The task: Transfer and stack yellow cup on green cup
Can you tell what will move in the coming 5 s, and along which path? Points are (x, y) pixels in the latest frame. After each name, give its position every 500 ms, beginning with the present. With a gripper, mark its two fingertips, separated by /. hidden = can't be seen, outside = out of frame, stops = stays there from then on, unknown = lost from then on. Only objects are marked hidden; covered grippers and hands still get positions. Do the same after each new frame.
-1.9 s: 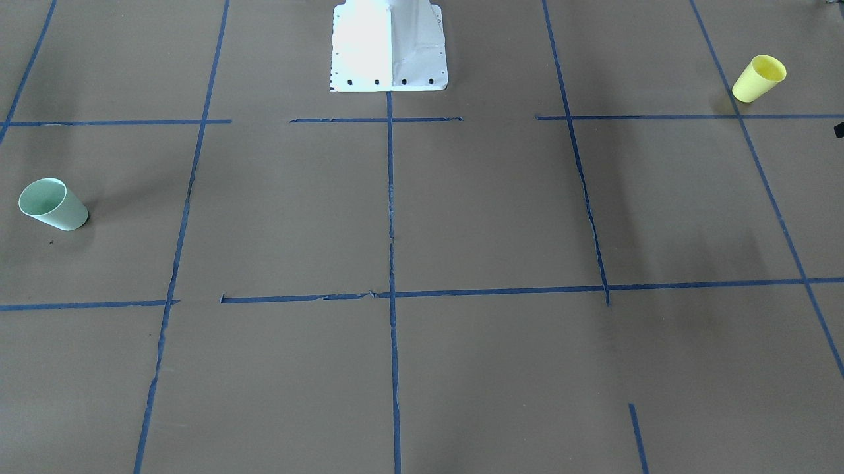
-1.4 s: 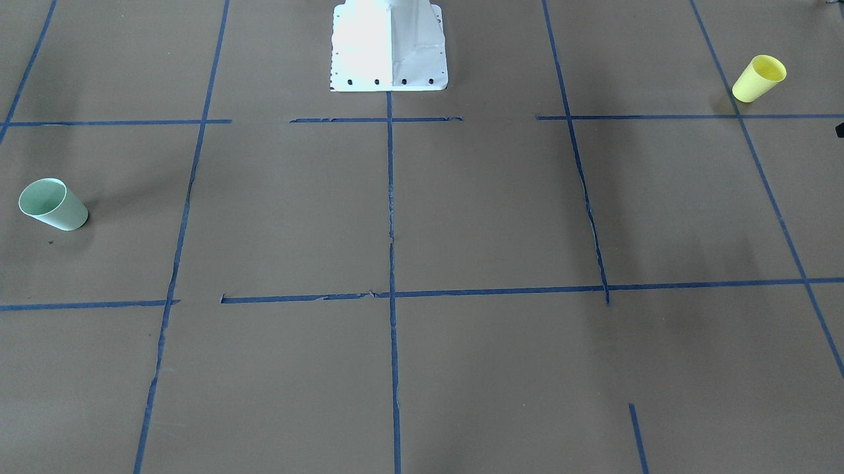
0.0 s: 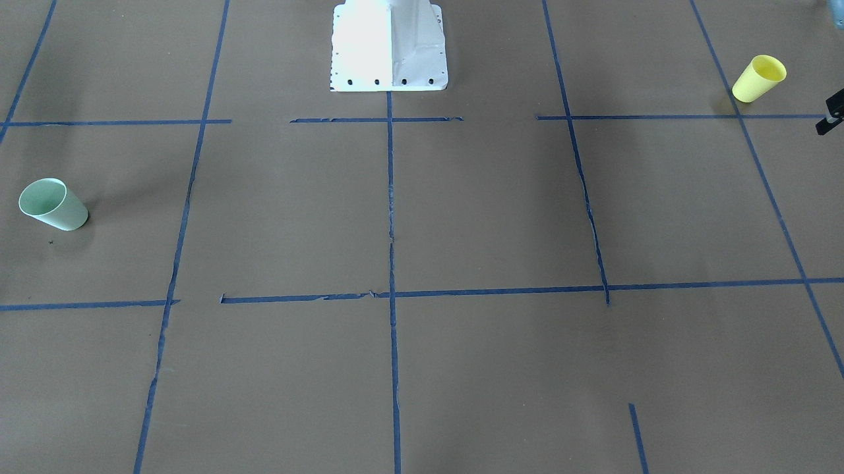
robot's left gripper: outside/(825, 134) (809, 146)/(763, 149) (767, 146)/(727, 166) (728, 146)/(703, 180) (732, 130)/(725, 170) (745, 104)/(755, 144) (755, 98)/(777, 131) (742, 86)/(766, 116) (750, 70)/(776, 98) (753, 64)/(781, 89) (761, 64)/(786, 86)

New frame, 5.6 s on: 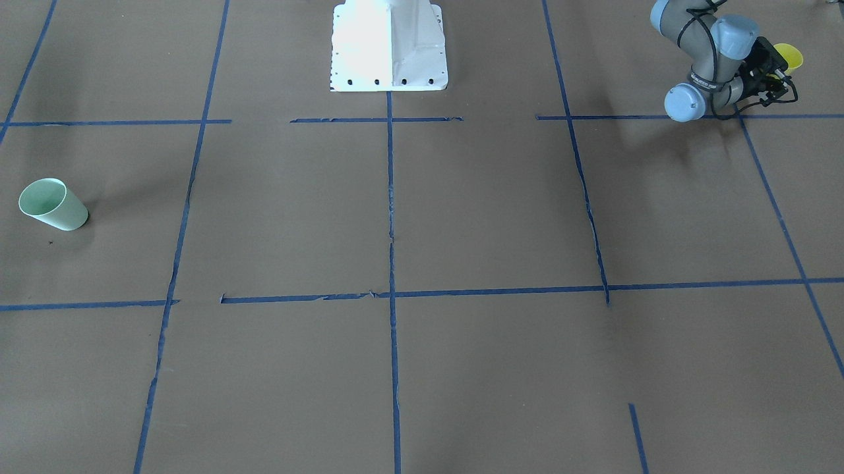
yellow cup: (775, 67) (781, 106) (787, 144) (763, 189) (738, 235) (637, 251) (553, 237) (492, 199) (430, 162) (409, 144) (399, 133)
robot's left gripper: (781, 57)/(798, 78) (793, 84)/(802, 110) (804, 139)/(800, 169) (805, 187)/(793, 217) (763, 241)/(736, 265) (669, 280)/(630, 291) (543, 260)/(505, 254) (463, 217)/(429, 201) (429, 189)/(399, 171) (413, 173)/(384, 155) (406, 163)/(379, 144)
robot's right gripper: outside outside outside outside (15, 154)/outside (73, 172)/(22, 199) (154, 184)/(102, 208) (234, 169)/(184, 191) (309, 147)/(262, 166) (354, 128)/(309, 146) (370, 133)/(325, 150)

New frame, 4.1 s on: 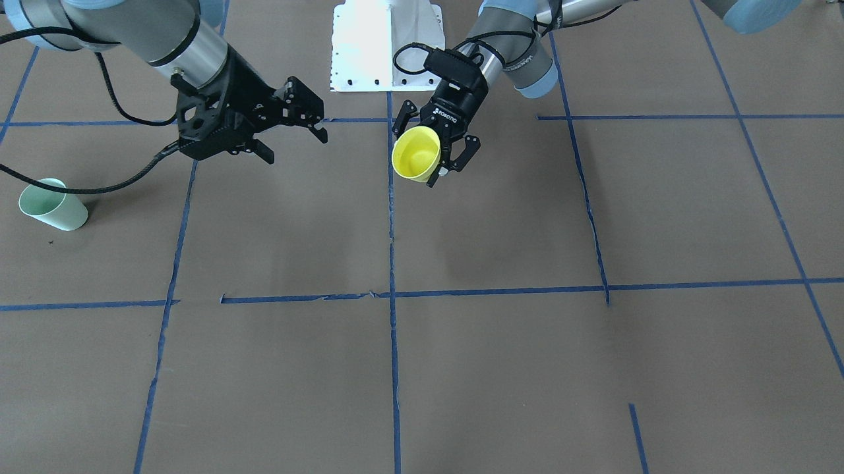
yellow cup: (418, 154) (407, 142) (398, 132) (394, 129) (389, 127) (389, 125) (388, 125) (388, 124) (364, 138) (288, 155) (155, 172)
robot's left gripper: (425, 185)/(395, 167) (411, 171)/(383, 152) (404, 162)/(377, 142) (397, 156)/(370, 137) (396, 156)/(370, 137) (395, 156)/(369, 136) (395, 155)/(369, 136) (396, 153)/(363, 128) stops
robot's right gripper: (323, 141)/(277, 160) (359, 128)/(314, 146) (372, 135)/(326, 152) (378, 136)/(333, 151) (388, 126)/(344, 141) (386, 126)/(357, 136) (377, 130)/(369, 133) (372, 132)/(370, 132) (361, 137)/(359, 137) (292, 173)/(290, 174) (145, 196)/(144, 195)

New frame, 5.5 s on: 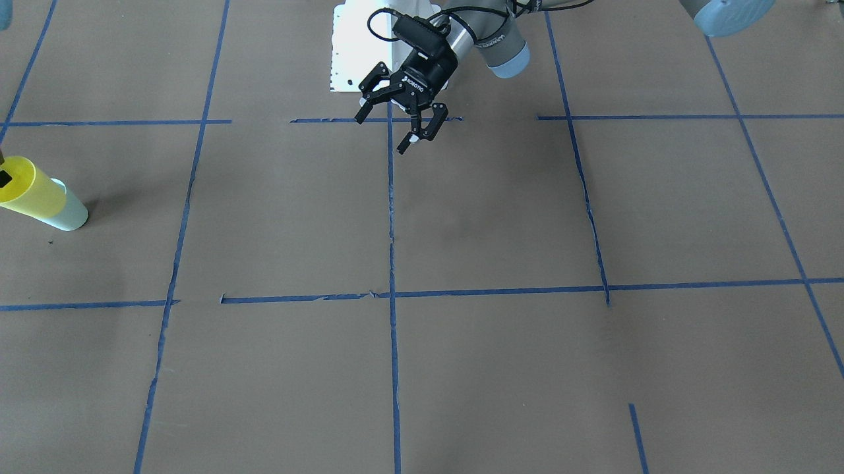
yellow cup: (30, 188) (21, 183) (17, 181) (21, 182) (25, 183) (35, 191) (45, 199) stops
robot's left gripper: (397, 151)/(360, 124) (396, 151)/(358, 123) (396, 151)/(358, 124) (395, 151)/(358, 123) (395, 151)/(358, 123) (392, 150)/(354, 122) (411, 178)/(370, 154) (456, 232)/(411, 208) (532, 265)/(483, 244) (661, 267)/(609, 251) (806, 253)/(749, 233)
robot's right gripper: (31, 181)/(30, 181) (11, 171)/(9, 170) (14, 172)/(13, 172) (26, 172)/(24, 172) (25, 173)/(24, 172) (30, 176)/(17, 171) (38, 180)/(2, 165) (40, 180)/outside (19, 175)/outside outside outside

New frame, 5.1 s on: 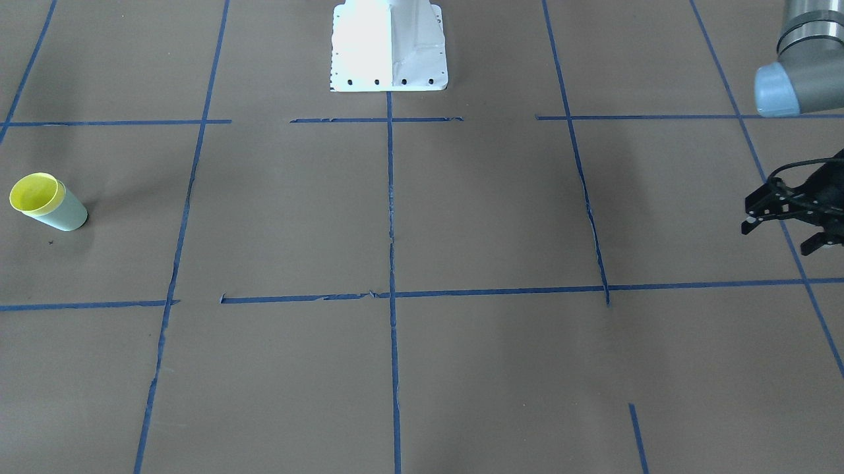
robot's left gripper: outside/(786, 225) outside outside outside outside outside outside outside outside outside outside

